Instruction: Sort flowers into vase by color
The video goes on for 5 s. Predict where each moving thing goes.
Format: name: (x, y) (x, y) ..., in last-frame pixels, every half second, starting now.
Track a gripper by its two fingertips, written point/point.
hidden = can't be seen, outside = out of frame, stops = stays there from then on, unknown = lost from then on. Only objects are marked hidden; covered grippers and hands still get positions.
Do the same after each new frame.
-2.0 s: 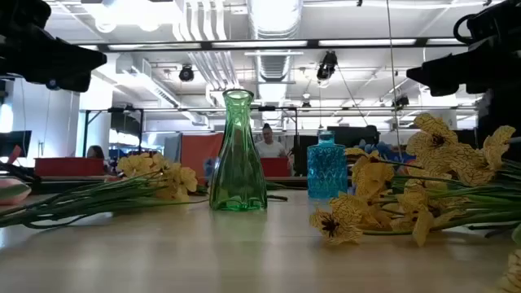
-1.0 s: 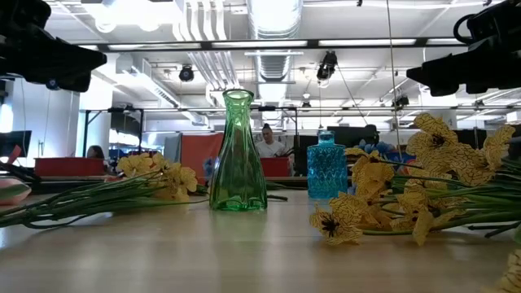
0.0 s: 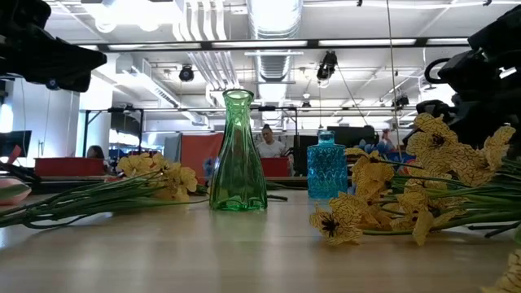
blue flower bunch: (389, 162) (389, 162) (389, 162) (389, 162) (389, 162) (389, 162) (389, 162) (388, 158) (368, 92) (368, 31) (357, 26)
robot's left gripper: (104, 60)/(104, 60) (103, 15)/(103, 15) outside (126, 41)/(126, 41) (136, 55)/(136, 55) (137, 61)/(137, 61) (139, 69)/(139, 69) stops
robot's right gripper: (423, 149)/(407, 146) (392, 111)/(387, 118) (363, 61)/(359, 71) (376, 99)/(380, 111) (421, 127)/(433, 139) (433, 163)/(456, 170) (417, 195)/(433, 196) (423, 190)/(424, 190) (385, 117)/(386, 118) (359, 23)/(359, 24) (344, 30)/(344, 31)

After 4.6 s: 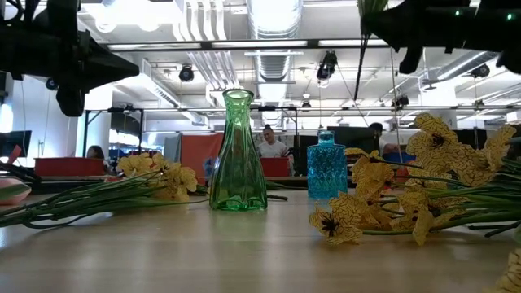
blue flower bunch: (369, 20) (354, 28) (340, 36) (335, 51) (336, 72) (338, 72) stops
long-stemmed pink flower: (11, 192) (11, 192) (11, 192) (11, 192) (11, 192) (11, 192) (11, 192) (11, 192) (11, 192) (27, 160) (47, 120)
robot's left gripper: (139, 70)/(139, 70) (139, 70)/(139, 70) (139, 70)/(139, 70) (139, 70)/(139, 70) (139, 69)/(139, 69) (144, 65)/(144, 65) (17, 101)/(17, 101) outside outside outside outside
robot's right gripper: (363, 21)/(363, 22) (339, 32)/(340, 33) (327, 50)/(328, 51) (324, 57)/(328, 62) (321, 68)/(329, 80) (331, 83)/(341, 98) (365, 94)/(375, 112) (421, 118)/(426, 146) (455, 106)/(452, 142) (453, 97)/(448, 135) (449, 97)/(444, 134)

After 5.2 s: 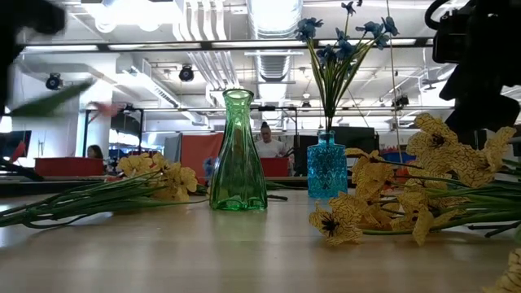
long-stemmed pink flower: (55, 103) hidden hidden (240, 45) (242, 45) (243, 50) (249, 42) (263, 57) (262, 76) (260, 91) (260, 91)
green glass vase: (239, 158) (239, 158) (239, 158) (244, 158) (258, 156) stops
robot's left gripper: (23, 106)/(23, 106) outside outside outside outside outside outside outside outside (198, 42)/(198, 15) (144, 97)/(147, 78)
robot's right gripper: (445, 97)/(441, 133) (436, 97)/(434, 130) (431, 96)/(430, 129) (429, 93)/(429, 127) (428, 91)/(428, 126) (428, 92)/(428, 126) (428, 92)/(428, 126) (428, 92)/(428, 126) (436, 76)/(427, 115) outside/(478, 119) outside

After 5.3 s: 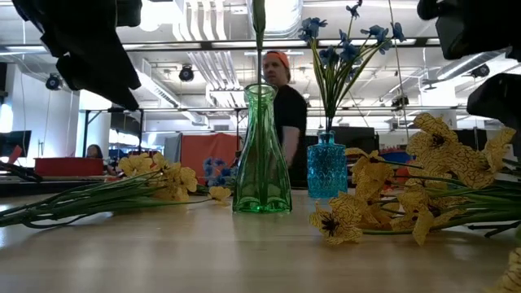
blue flower bunch: (343, 71) (344, 72) (345, 72) (346, 73) (349, 74) (352, 77) stops
yellow flower bunch: (436, 189) (436, 188) (436, 145) (440, 13) hidden (320, 24) (293, 28) (280, 35) (274, 47) (269, 58) (265, 63)
robot's left gripper: (136, 106)/(137, 88) (132, 114)/(133, 98) (134, 115)/(136, 99) (138, 112)/(142, 96) (147, 105)/(153, 87) (153, 99)/(160, 78) stops
robot's right gripper: outside outside outside outside outside outside outside outside outside outside outside/(274, 4)

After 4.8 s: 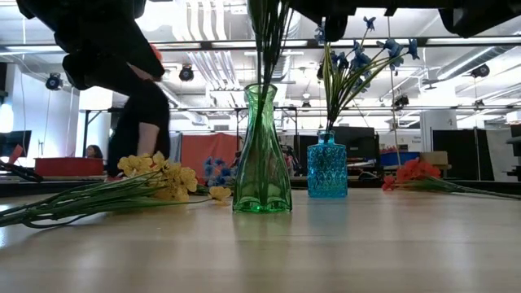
yellow flower bunch: (114, 194) (114, 194) (114, 194) (114, 194) (114, 194) (130, 173) (130, 83) (55, 22) hidden hidden (183, 45)
robot's left gripper: (154, 97)/(162, 76) (145, 103)/(154, 77) (62, 147)/(87, 119) (52, 181)/(87, 179) (80, 206)/(113, 208) (79, 210)/(80, 211) (99, 105)/(99, 105) outside outside outside outside
robot's right gripper: outside outside/(289, 21) outside/(316, 38) outside/(320, 38) outside/(320, 38) outside/(320, 38) (323, 0)/(321, 39) outside/(327, 31) outside/(324, 24) outside/(324, 24) outside/(325, 27)

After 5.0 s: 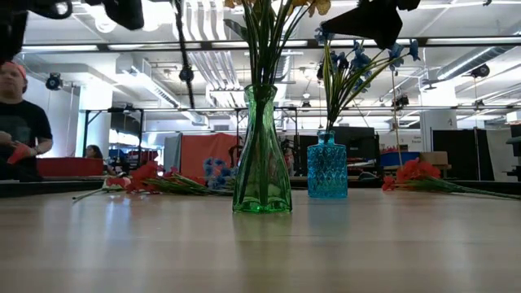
long-stemmed pink flower: (257, 91) (257, 91) (258, 91) (256, 91) (255, 91) (251, 91) (251, 91) stops
green glass vase: (261, 156) (261, 156) (261, 156) (258, 156) (257, 156) (252, 156) (252, 156) (252, 156) (247, 156) stops
yellow flower bunch: (265, 68) (265, 68) (265, 68) (264, 68) (264, 68) (260, 69) (260, 69) (260, 69) (250, 68) stops
yellow flower bunch: (183, 45) (242, 41) (253, 47) (256, 52) (253, 54) (249, 58) (248, 60) stops
robot's left gripper: outside outside outside outside outside outside (247, 10)/outside (248, 21)/outside (231, 28)/outside (234, 22)/(240, 4) (210, 26)/(222, 4)

